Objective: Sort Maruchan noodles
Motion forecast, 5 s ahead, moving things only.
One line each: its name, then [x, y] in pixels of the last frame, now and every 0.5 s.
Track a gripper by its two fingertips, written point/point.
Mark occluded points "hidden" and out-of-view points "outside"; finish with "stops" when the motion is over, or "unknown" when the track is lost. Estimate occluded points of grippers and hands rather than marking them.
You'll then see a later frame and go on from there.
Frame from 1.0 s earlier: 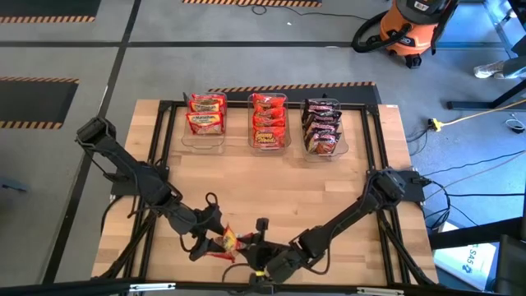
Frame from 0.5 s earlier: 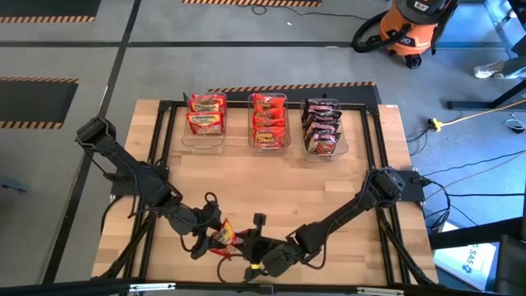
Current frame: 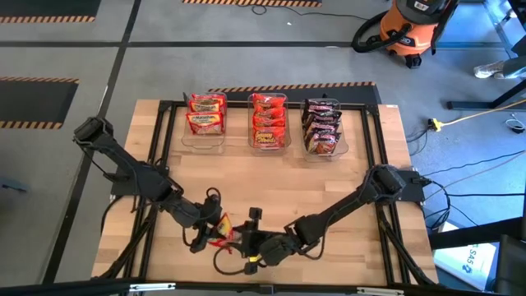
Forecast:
red and yellow Maruchan noodle packet: [221, 234] [222, 182] [213, 130] [202, 125] [203, 131] [204, 132] stops
robot's left gripper: [228, 230]/[227, 237] [221, 180]/[221, 186] [208, 124]/[210, 130] [204, 124]/[204, 130] [206, 132]/[205, 138] [205, 130]/[204, 138] [211, 114]/[213, 123] [226, 149]/[226, 151] [233, 183]/[233, 183] [232, 183]/[232, 183] [227, 174]/[227, 174]
robot's right gripper: [226, 242]/[228, 232] [261, 237]/[262, 221] [272, 236]/[274, 224] [271, 234]/[274, 224] [271, 233]/[275, 222] [271, 232]/[274, 222] [271, 233]/[274, 222] [274, 213]/[274, 208] [290, 197]/[289, 196] [306, 191]/[305, 189] [318, 186]/[317, 184]

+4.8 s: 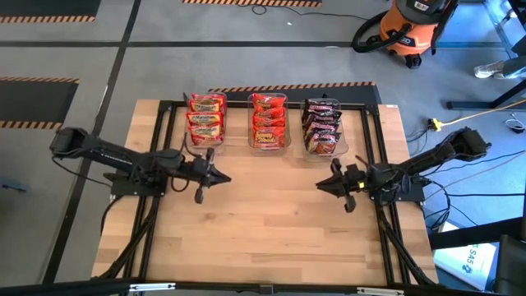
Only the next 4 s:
robot's left gripper: [232, 180]/[232, 180] [221, 171]/[221, 171] [211, 165]/[211, 165] [209, 163]/[209, 164] stops
robot's right gripper: [316, 187]/[316, 186] [317, 186]/[317, 185] [318, 183]/[317, 181] [326, 181]/[326, 180] [331, 180]/[331, 179] stops

